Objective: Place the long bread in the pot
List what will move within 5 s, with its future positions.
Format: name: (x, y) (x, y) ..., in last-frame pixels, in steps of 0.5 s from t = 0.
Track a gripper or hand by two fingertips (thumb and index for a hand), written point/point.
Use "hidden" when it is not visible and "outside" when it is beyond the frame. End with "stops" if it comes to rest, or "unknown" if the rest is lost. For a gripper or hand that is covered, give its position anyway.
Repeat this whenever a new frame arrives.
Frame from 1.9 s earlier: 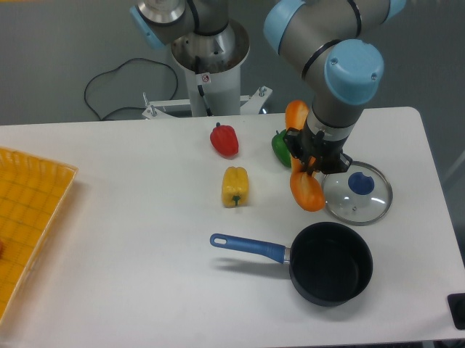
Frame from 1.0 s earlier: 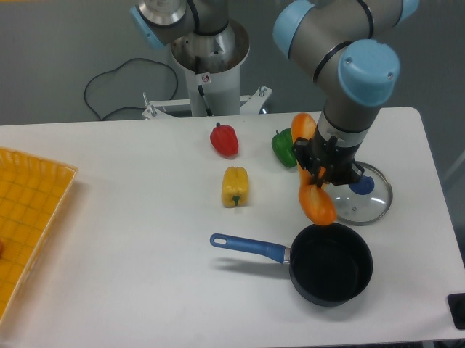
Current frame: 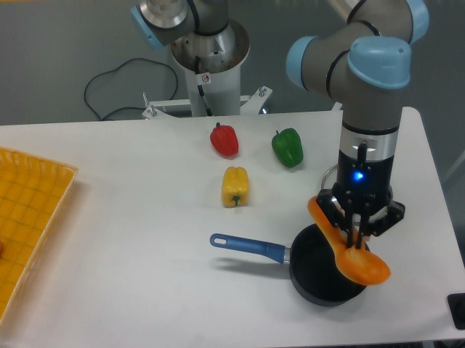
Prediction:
long bread loaf: (347, 244) (362, 262) (378, 279) (375, 287) (365, 289) (349, 294) (333, 308) hidden hidden hidden hidden
gripper: (359, 248)/(348, 246) (382, 267)/(370, 265) (399, 287)/(387, 285) (392, 293)/(380, 290) (385, 297)/(372, 294) (368, 292)/(356, 288) (360, 288)/(347, 284) (359, 286)/(343, 280) (353, 275)/(329, 266) (357, 247)/(321, 234) (355, 234)/(314, 220)

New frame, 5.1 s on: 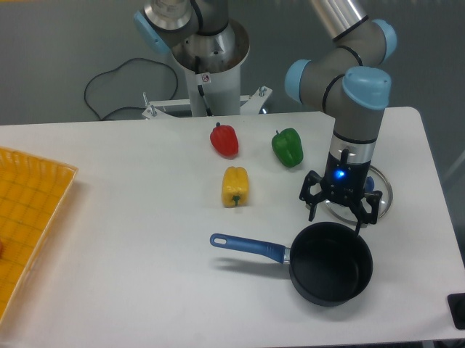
long bread loaf: hidden hidden hidden hidden (153, 232) (170, 225) stops
human hand: outside outside outside outside (146, 249)/(130, 254) (190, 291)/(173, 291) outside outside outside outside outside
gripper: (356, 234)/(315, 219) (356, 234)/(315, 220) (358, 233)/(316, 219) (359, 231)/(316, 218) (359, 227)/(316, 214) (317, 216)/(277, 204) (235, 210)/(199, 199) (214, 207)/(183, 195) (190, 205)/(162, 192) (183, 206)/(168, 199) (177, 205)/(177, 205)

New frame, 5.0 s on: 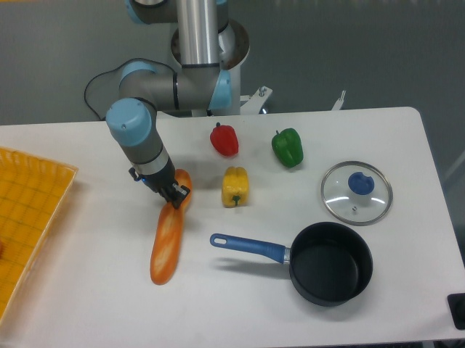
long bread loaf: (170, 228) (164, 217) (195, 203) (268, 189) (303, 186) (323, 197) (335, 211) (331, 219) (327, 228) (324, 234) (323, 232)
gripper: (177, 205)/(177, 205) (172, 194)/(172, 194) (199, 171)/(199, 171) (270, 159)/(270, 159) (304, 156)/(304, 156) (322, 166)/(322, 166) (335, 180)/(335, 180) (330, 186)/(330, 186) (327, 197)/(326, 196) (326, 203)/(324, 202) (335, 207)/(311, 199)

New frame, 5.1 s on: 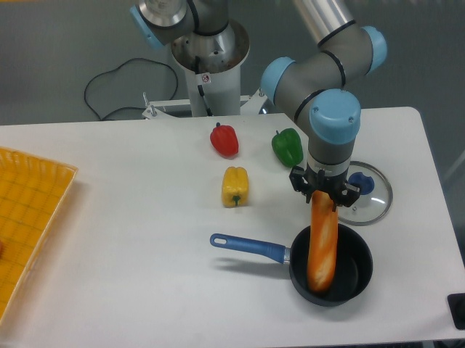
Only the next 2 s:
gripper: (335, 207)/(311, 200) (342, 207)/(303, 195) (322, 200)/(283, 186) (342, 180)/(303, 164) (372, 162)/(340, 137)

